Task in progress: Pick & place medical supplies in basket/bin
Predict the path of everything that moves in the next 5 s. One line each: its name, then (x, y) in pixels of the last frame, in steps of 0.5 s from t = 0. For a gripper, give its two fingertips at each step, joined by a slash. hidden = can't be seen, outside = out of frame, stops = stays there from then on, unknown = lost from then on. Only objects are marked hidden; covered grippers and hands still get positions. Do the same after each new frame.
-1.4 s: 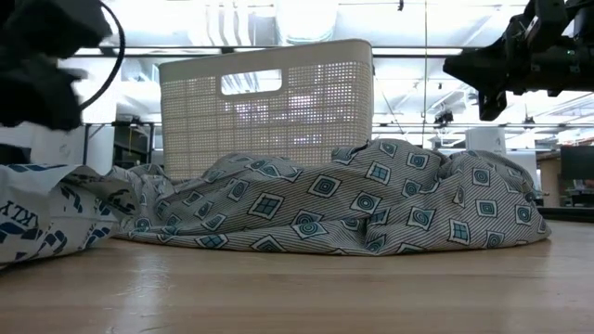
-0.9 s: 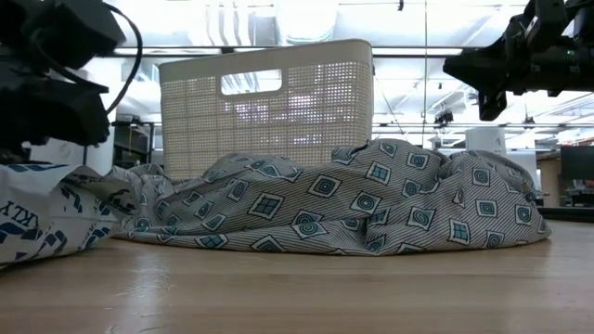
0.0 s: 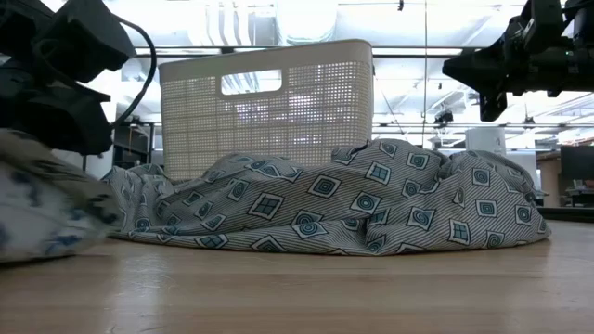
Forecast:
robot's left gripper: outside outside outside outside (255, 109)/(256, 107) (245, 121)/(248, 117) (279, 25)/(282, 12) outside (162, 13)/(162, 13) (153, 73)/(153, 73) (152, 69)/(152, 69)
robot's right gripper: (443, 65)/(442, 69) (444, 65)/(443, 68) (444, 65)/(443, 68) (444, 65)/(443, 68) (444, 65)/(443, 68) (444, 65)/(443, 69) (444, 65)/(443, 69) (444, 66)/(443, 69) (443, 67)/(443, 69) (443, 67)/(443, 69) (452, 85)/(450, 88)

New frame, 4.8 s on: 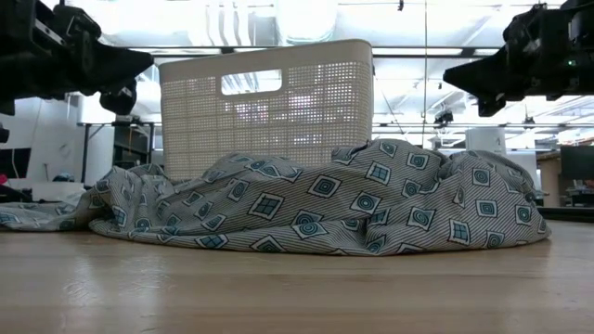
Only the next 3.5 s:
robot's right gripper: (444, 74)/(443, 76) (457, 88)/(454, 90) stops

